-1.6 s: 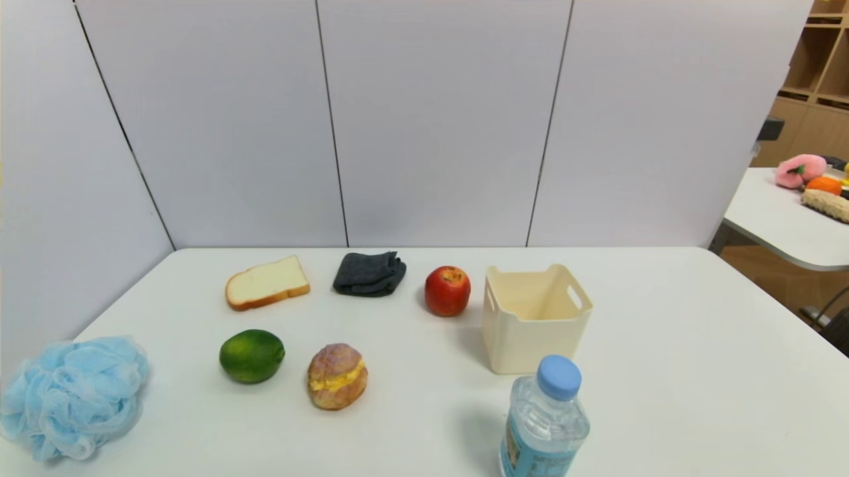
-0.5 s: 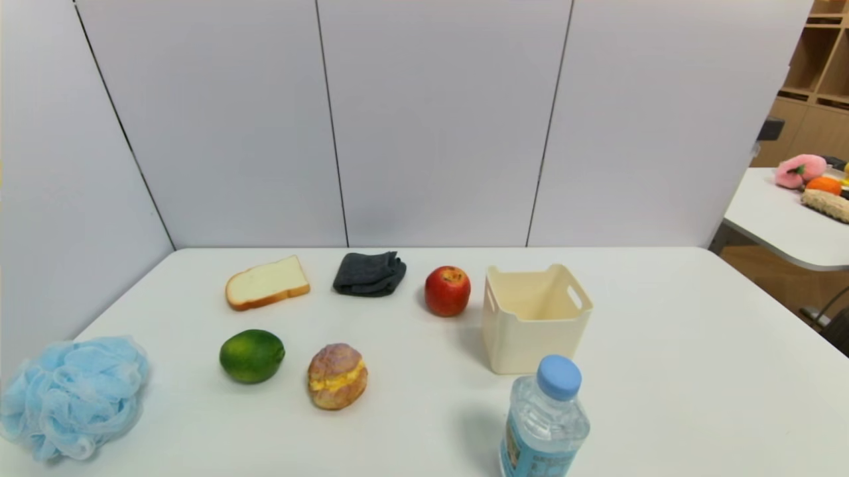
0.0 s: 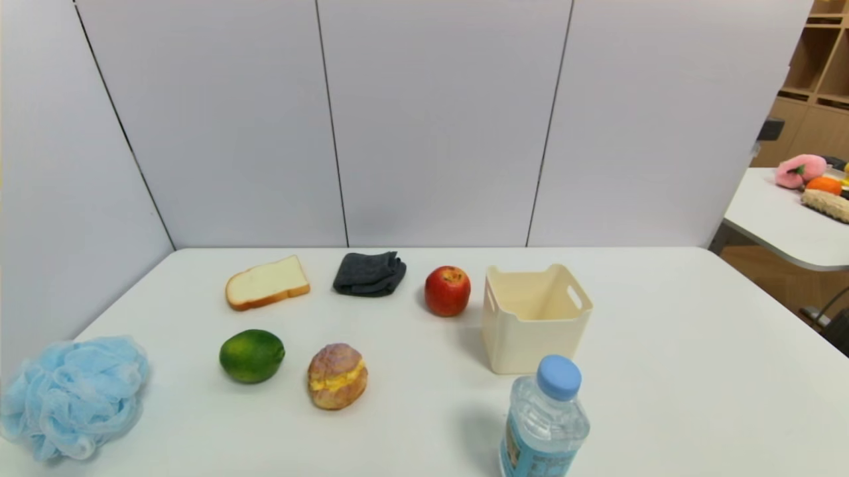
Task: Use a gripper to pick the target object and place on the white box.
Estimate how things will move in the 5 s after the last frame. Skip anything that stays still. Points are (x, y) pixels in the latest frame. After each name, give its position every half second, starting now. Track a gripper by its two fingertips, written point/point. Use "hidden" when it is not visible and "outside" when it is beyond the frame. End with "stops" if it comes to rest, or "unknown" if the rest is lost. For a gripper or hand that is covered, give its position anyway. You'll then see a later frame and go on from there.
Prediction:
light blue bath pouf: (74, 397) (74, 397) (74, 397) (74, 397) (75, 397) (77, 396) (78, 397) (77, 400) (86, 390) (90, 390) (119, 348)
black robot gripper: outside outside (61, 302)/(2, 293) (91, 349)/(13, 337) (114, 367)/(32, 357) (129, 374)/(44, 366) (141, 384)/(53, 377) (143, 397)/(55, 389) (153, 380)/(68, 375) (127, 380)/(95, 377) (152, 338)/(133, 336)

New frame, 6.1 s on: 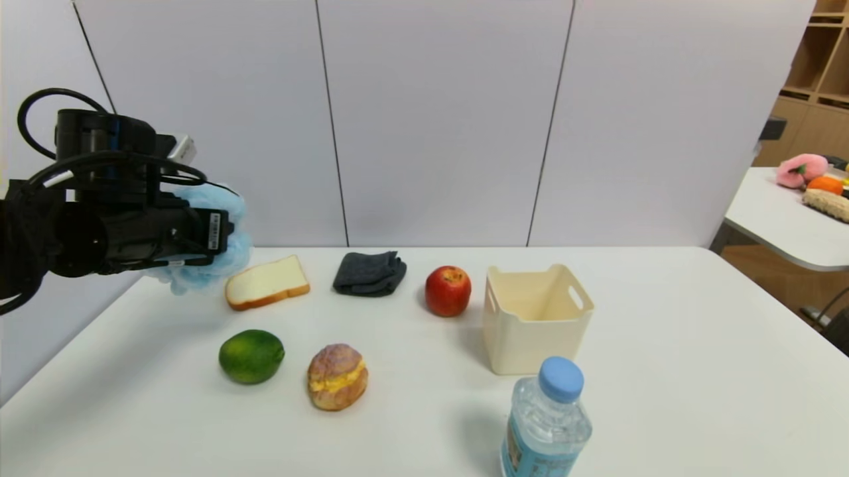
light blue bath pouf: (198, 238) (257, 191) (334, 148) (429, 127) (501, 180) (526, 200) (536, 224) (545, 248) (552, 263) (556, 268) (556, 269)
black robot gripper: (233, 227)/(218, 224) (290, 180)/(276, 178) (366, 142)/(353, 138) (459, 119)/(447, 115) (533, 171)/(523, 164) (559, 192)/(549, 185) (569, 215)/(559, 207) (578, 237)/(568, 230) (588, 255)/(576, 245) (593, 265)/(566, 240) (590, 265)/(547, 223)

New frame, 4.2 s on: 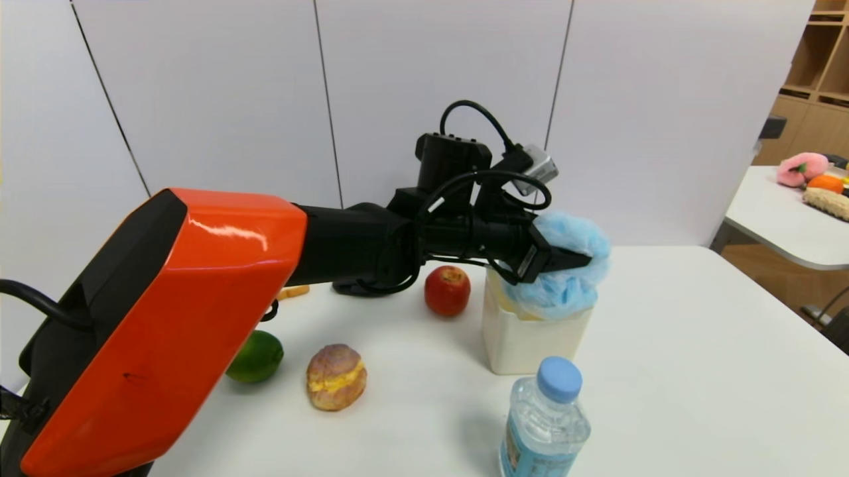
black robot gripper: (592, 260)/(578, 249) (594, 269)/(557, 234) (585, 260)/(542, 216) (527, 186)/(477, 145) (370, 180)/(309, 150) (185, 178)/(101, 157) outside outside outside outside outside

